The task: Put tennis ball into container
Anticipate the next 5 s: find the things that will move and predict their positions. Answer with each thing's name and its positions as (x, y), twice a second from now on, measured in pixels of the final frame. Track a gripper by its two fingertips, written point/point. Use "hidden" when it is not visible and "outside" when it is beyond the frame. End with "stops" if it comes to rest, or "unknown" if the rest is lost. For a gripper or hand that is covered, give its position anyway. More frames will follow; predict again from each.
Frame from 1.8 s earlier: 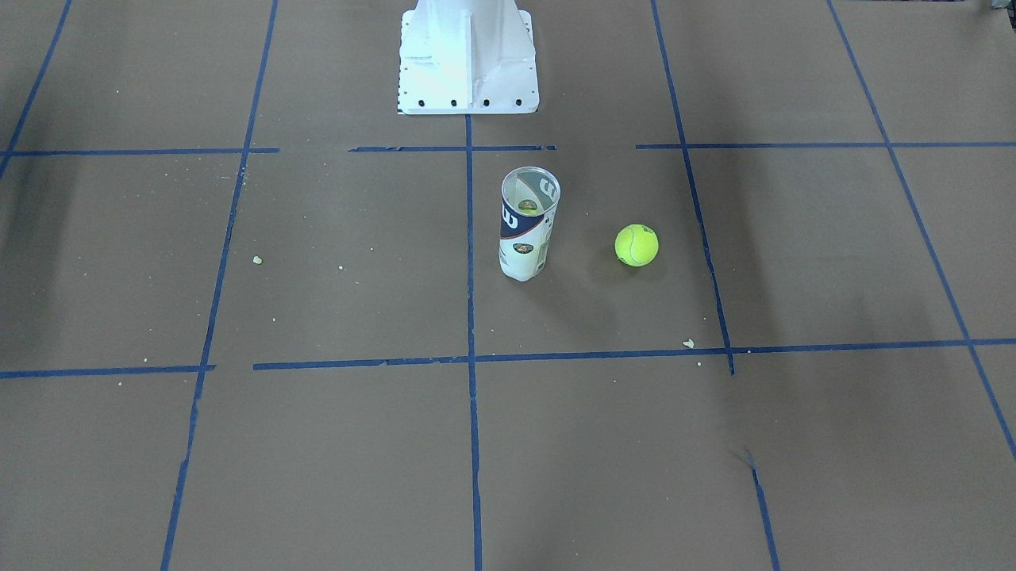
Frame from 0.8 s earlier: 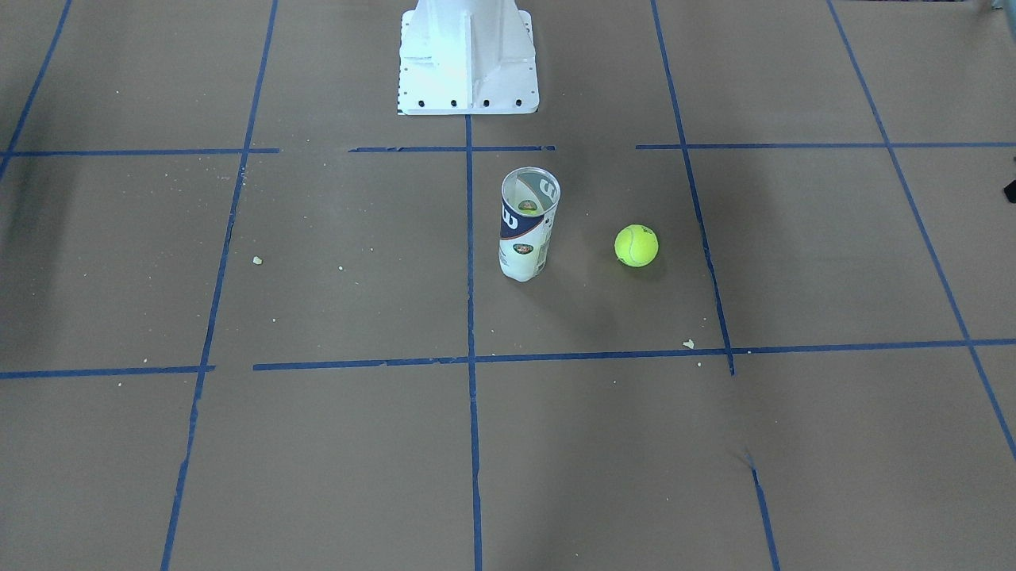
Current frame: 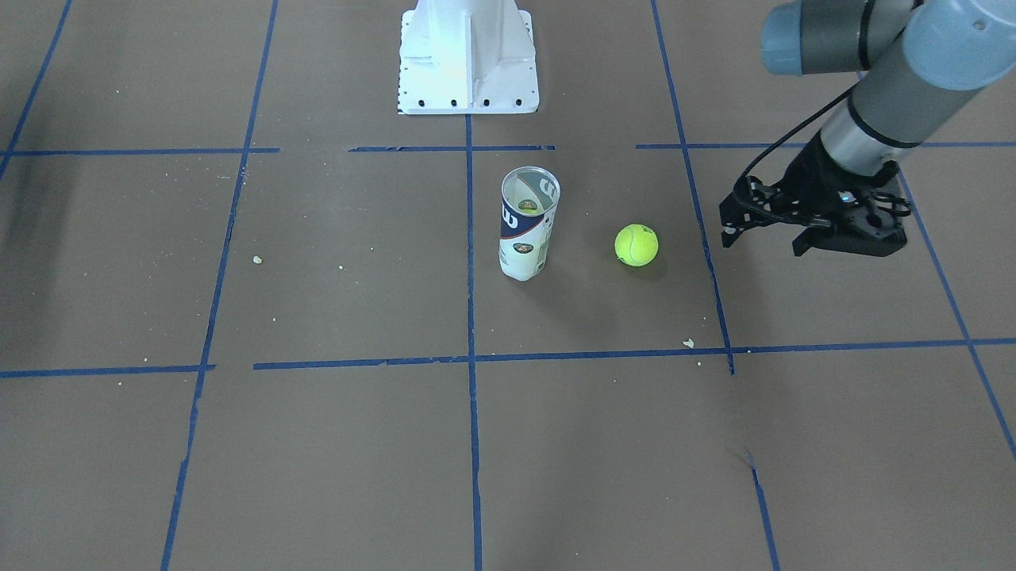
yellow tennis ball: (637, 244) (637, 244) (637, 244) (637, 244) (637, 244) (637, 244) (650, 210) (665, 170) (669, 139) (608, 155) (559, 169)
robot's left gripper: (794, 254)/(729, 246) (719, 260)/(661, 255) (685, 247)/(631, 248) (676, 244)/(624, 247) (668, 241)/(617, 245) (661, 243)/(613, 246) (651, 228)/(614, 229) (691, 168)/(646, 171) (685, 143)/(633, 146) (627, 157)/(576, 159) (574, 175)/(527, 176)

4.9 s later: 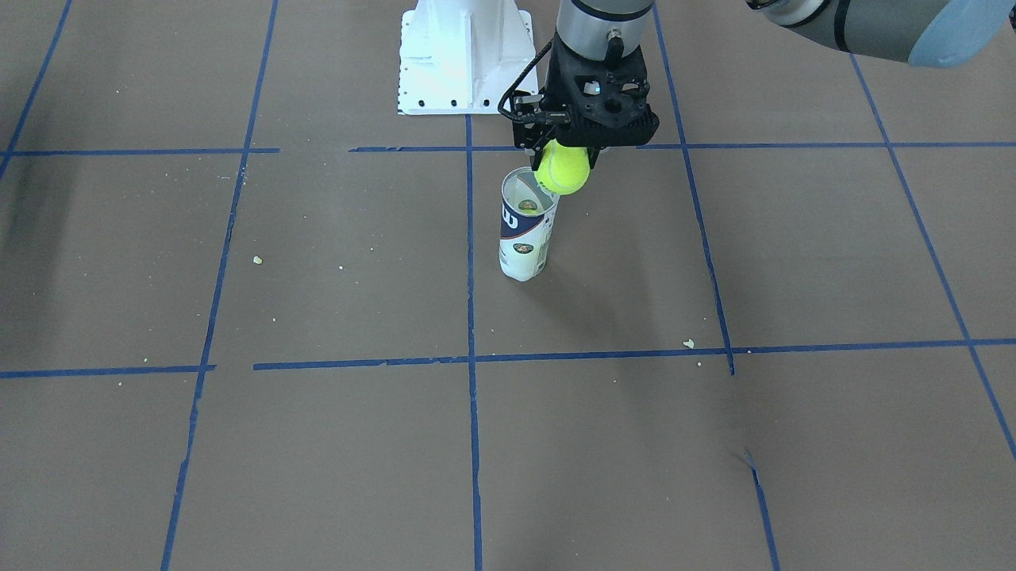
yellow tennis ball: (562, 167) (551, 178) (540, 190) (529, 201) stops
robot's left gripper: (584, 169)/(536, 171) (558, 177)/(512, 177) (562, 169)/(501, 169) (570, 156)/(501, 152) (657, 185)/(586, 173) (855, 253)/(785, 230) outside outside outside outside outside

